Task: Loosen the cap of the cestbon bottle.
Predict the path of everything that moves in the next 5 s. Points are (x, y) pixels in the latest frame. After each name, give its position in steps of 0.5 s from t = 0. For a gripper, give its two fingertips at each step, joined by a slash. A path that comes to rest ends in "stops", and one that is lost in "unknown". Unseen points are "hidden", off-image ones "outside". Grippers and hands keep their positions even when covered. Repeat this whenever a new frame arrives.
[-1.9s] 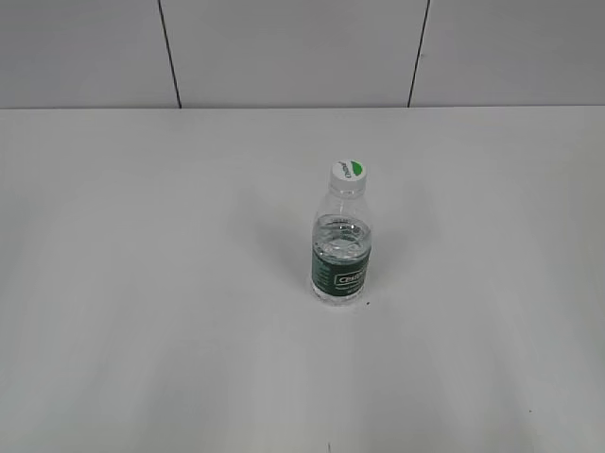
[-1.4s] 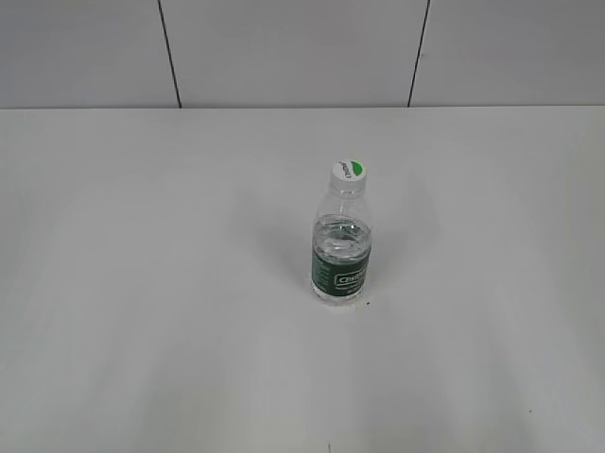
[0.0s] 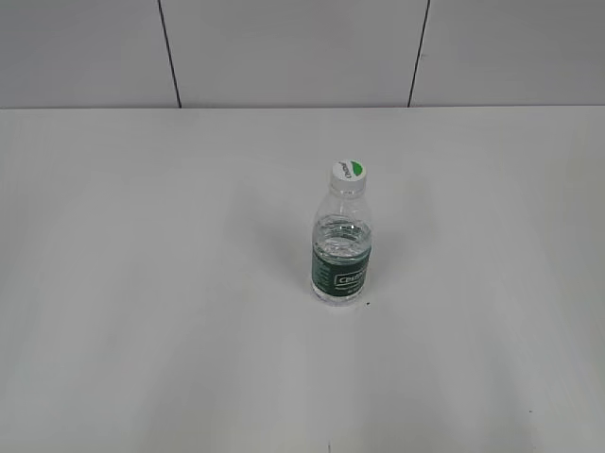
robot's left gripper: outside outside outside/(9, 17) (20, 20)/(79, 35) (63, 66)/(118, 81) (107, 109)/(156, 125) (200, 173)/(233, 199) (238, 231)/(261, 262) (278, 245)/(289, 288) (307, 235)/(319, 278) (337, 233)/(353, 273)

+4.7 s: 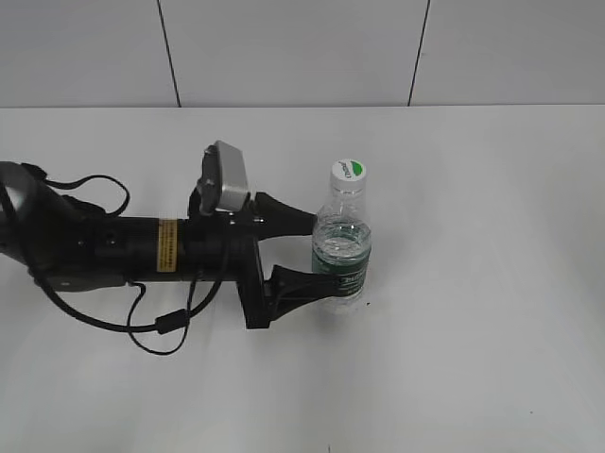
robot's left gripper: (324, 235)/(337, 277) (345, 232)/(362, 272) (345, 236)/(362, 275) (347, 243)/(359, 271) stops
robot's right gripper: outside outside outside outside outside outside (584, 152)/outside (396, 121)/(444, 112) (330, 164)/(375, 149) (329, 182)/(372, 165) (328, 189)/(367, 173)

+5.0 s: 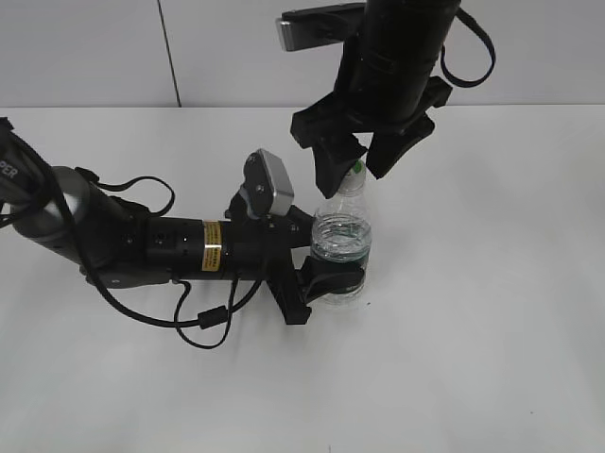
clear water bottle with green label: (341, 235) (341, 235) (341, 235) (343, 232) (341, 208) (340, 230) (342, 238) stops
white and green bottle cap: (348, 174) (349, 174) (348, 173) (349, 167) (342, 140) (324, 124) (318, 119) hidden hidden hidden (490, 89)
robot's left gripper: (348, 245)/(360, 272) (348, 244)/(360, 272) (348, 244)/(360, 272) (348, 244)/(360, 272) (349, 222)/(363, 248) (348, 233)/(361, 260) (350, 249)/(360, 278) stops
robot's right gripper: (327, 189)/(367, 172) (335, 186)/(359, 176) (350, 192)/(349, 169) (360, 187)/(338, 166) (349, 148)/(328, 126) (336, 141)/(311, 121) (329, 134)/(306, 112) (327, 132)/(317, 107) (347, 122)/(353, 99) (415, 86)/(435, 73) (500, 126)/(524, 119)

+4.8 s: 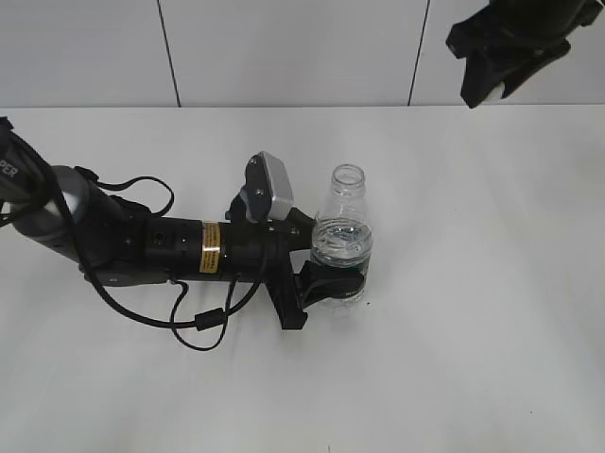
clear water bottle with green label: (342, 239) (341, 235) (339, 230) (336, 225) (334, 219) stops
white and green bottle cap: (490, 89) hidden hidden hidden hidden (469, 260) stops
robot's left gripper: (350, 249)/(360, 278) (350, 249)/(360, 278) (345, 236)/(358, 263) (338, 219)/(354, 245) (338, 219)/(353, 244) (338, 220)/(353, 245) (331, 209)/(352, 245) (299, 210)/(308, 253) (232, 146)/(247, 186) (70, 149)/(108, 177) outside/(49, 187)
robot's right gripper: (475, 101)/(498, 92) (510, 198)/(534, 191) (478, 241)/(501, 236) (465, 268)/(487, 264) (455, 264)/(487, 256) (449, 264)/(493, 254) (450, 256)/(493, 245) (452, 239)/(496, 229) (455, 186)/(501, 175) (466, 140)/(512, 121) (476, 130)/(524, 111)

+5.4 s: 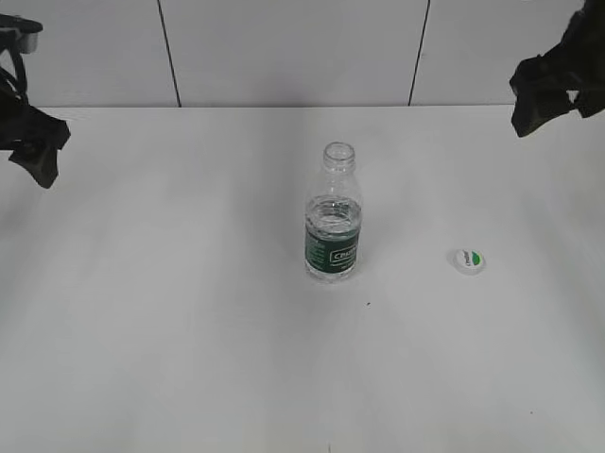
robot's left gripper: outside/(39, 171) outside/(11, 154) outside outside outside outside stops
robot's right gripper: (524, 129)/(578, 110) outside outside outside outside outside outside stops

